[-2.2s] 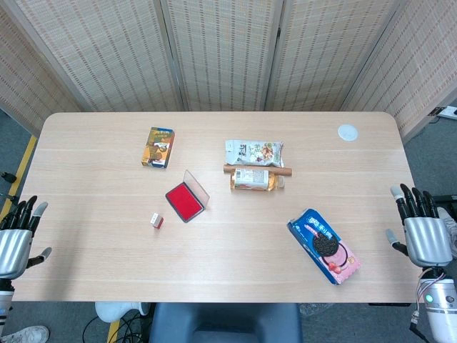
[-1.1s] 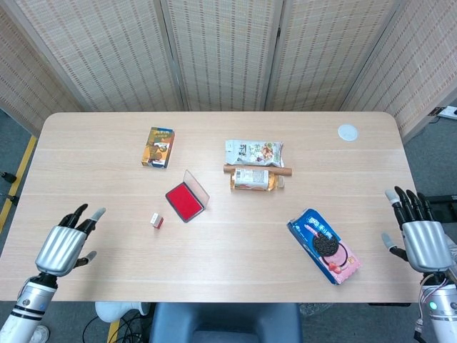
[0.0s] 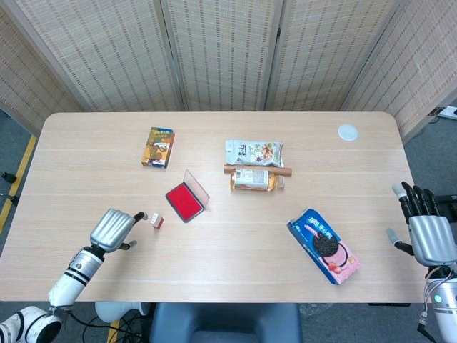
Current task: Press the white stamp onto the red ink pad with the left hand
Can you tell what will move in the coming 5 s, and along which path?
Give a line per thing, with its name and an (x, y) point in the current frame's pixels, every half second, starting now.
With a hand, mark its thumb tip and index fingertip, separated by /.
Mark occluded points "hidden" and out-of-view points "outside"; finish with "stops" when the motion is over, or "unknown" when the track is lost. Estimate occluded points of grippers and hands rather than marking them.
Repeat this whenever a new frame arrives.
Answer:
small white stamp: (157, 221) (157, 221) (157, 221) (157, 221) (157, 221) (157, 221) (157, 221) (156, 223) (157, 221) (162, 212) (176, 207)
left robot hand: (136, 242)/(146, 218) (144, 234)/(156, 214) (149, 228)/(161, 211) (151, 227)/(163, 211) (150, 227)/(160, 210) (148, 227)/(157, 211) (150, 229)/(158, 213) (152, 230)/(158, 216) (152, 227)/(158, 213) (157, 218)/(163, 204) (172, 213)/(179, 200)
right robot hand: (388, 229)/(395, 186) (390, 229)/(396, 185) (392, 227)/(400, 183) (395, 225)/(403, 182) (397, 226)/(405, 182) (398, 227)/(406, 182) (399, 227)/(407, 182) (399, 226)/(407, 182) (396, 226)/(404, 182) (396, 227)/(403, 182) (400, 226)/(409, 180)

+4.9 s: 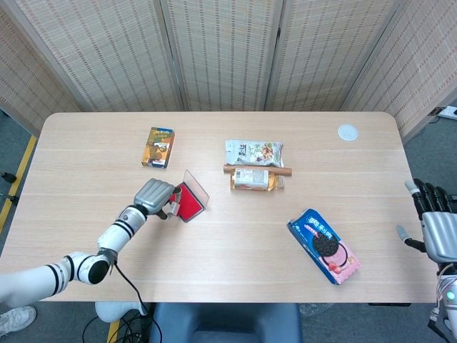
small white stamp: (174, 209) (182, 204) (184, 203) (185, 204) (187, 207) (180, 210) (160, 211) (151, 212) (155, 216) (157, 217) (159, 219)
left robot hand: (171, 214)/(177, 202) (178, 210)/(184, 197) (181, 209)/(187, 197) (182, 210)/(188, 198) (184, 213)/(190, 201) (176, 216)/(182, 203) (156, 217)/(161, 203) (146, 218)/(151, 204) (151, 222)/(155, 208) (153, 224)/(158, 208) (151, 226)/(161, 200)
right robot hand: (398, 227)/(407, 181) (405, 223)/(416, 178) (408, 222)/(421, 177) (410, 222)/(424, 177) (410, 223)/(423, 178) (406, 226)/(419, 180) stops

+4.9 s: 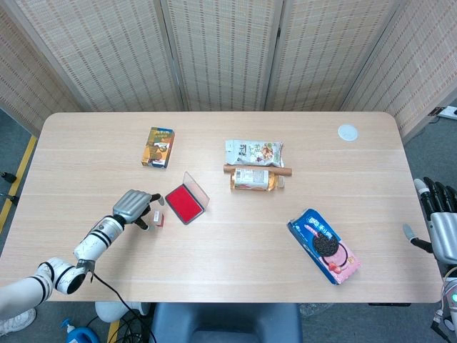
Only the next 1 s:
left robot hand: (153, 227)/(163, 204) (141, 224)/(154, 184) (59, 228)/(57, 179)

